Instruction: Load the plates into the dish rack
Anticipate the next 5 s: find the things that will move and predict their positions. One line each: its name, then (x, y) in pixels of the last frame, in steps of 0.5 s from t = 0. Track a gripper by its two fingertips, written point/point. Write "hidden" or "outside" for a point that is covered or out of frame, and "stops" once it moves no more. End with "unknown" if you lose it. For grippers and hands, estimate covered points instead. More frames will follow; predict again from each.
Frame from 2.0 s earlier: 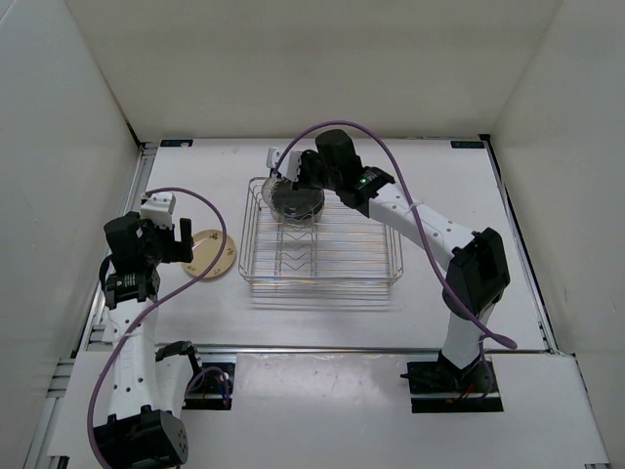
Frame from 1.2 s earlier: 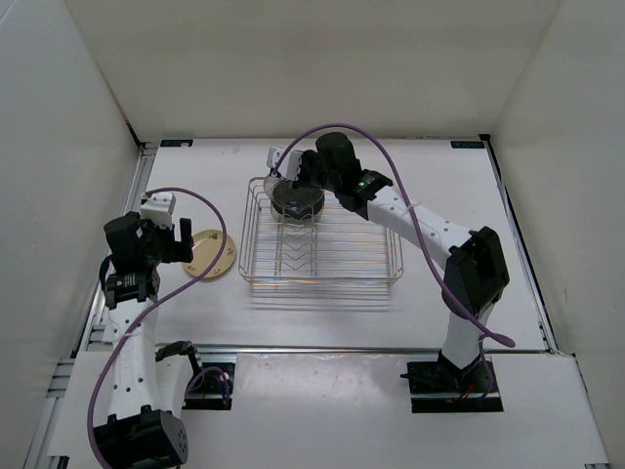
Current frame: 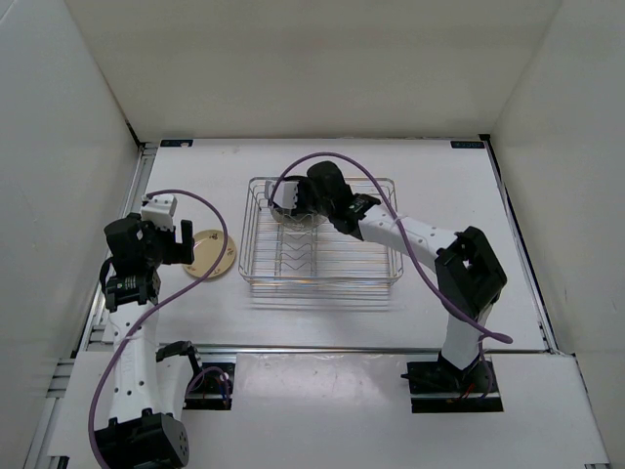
robot's left gripper: (160, 234)/(192, 239) (159, 235)/(192, 240) (158, 235)/(191, 239) (157, 235)/(190, 240) (157, 235)/(190, 240) (156, 252)/(186, 251) (163, 258)/(186, 255) (162, 253)/(183, 249) (174, 249)/(193, 245) (180, 251)/(191, 249) (186, 256)/(189, 256)
robot's right gripper: (299, 189)/(299, 189) (298, 197)/(298, 197) (295, 204)/(295, 203) (293, 211)/(293, 202) (299, 202)/(300, 179) (385, 127)/(404, 93) (435, 189)/(468, 167) (434, 210)/(467, 193) stops

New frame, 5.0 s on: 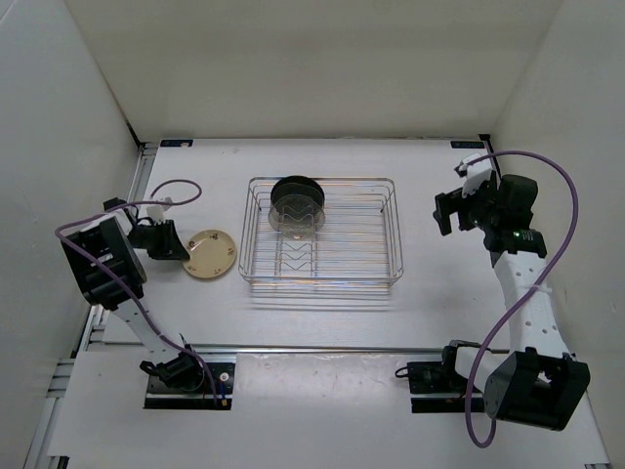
beige patterned plate: (209, 254) (211, 261) (166, 191) (228, 175) (287, 192) (292, 209) (295, 217) (295, 220) (295, 225) stops
robot's left gripper: (186, 257)/(189, 256) (188, 257)/(188, 257) (141, 177)/(141, 177) (214, 151)/(214, 151) (274, 167)/(274, 167) (289, 184)/(289, 184) (298, 189)/(298, 189) (299, 196)/(299, 196) (300, 206)/(300, 206) (298, 210)/(298, 210) (302, 215)/(302, 215)
robot's right gripper: (435, 213)/(468, 198) (435, 213)/(468, 199) (434, 218)/(466, 203) (432, 222)/(463, 208) stops

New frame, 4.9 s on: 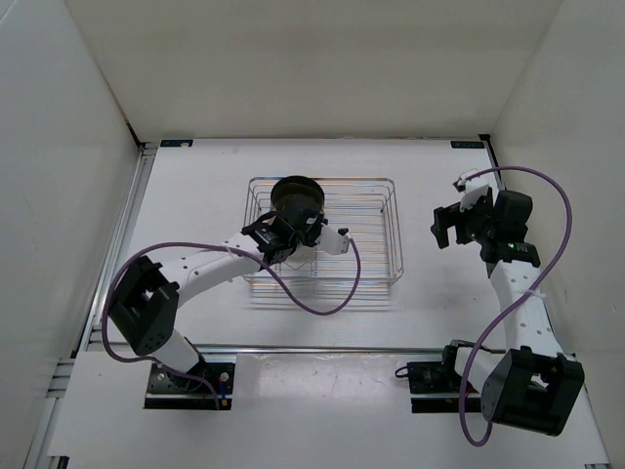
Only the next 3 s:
robot's left gripper: (301, 214)/(301, 214) (305, 208)/(305, 208) (303, 208)/(303, 209) (302, 201)/(301, 217) (293, 179)/(296, 200) (146, 180)/(181, 191) (164, 231)/(195, 229)
robot's right gripper: (433, 227)/(464, 213) (434, 227)/(466, 213) (434, 226)/(466, 213) (436, 226)/(469, 213) (438, 226)/(470, 213) (445, 231)/(479, 222) (447, 231)/(481, 224)

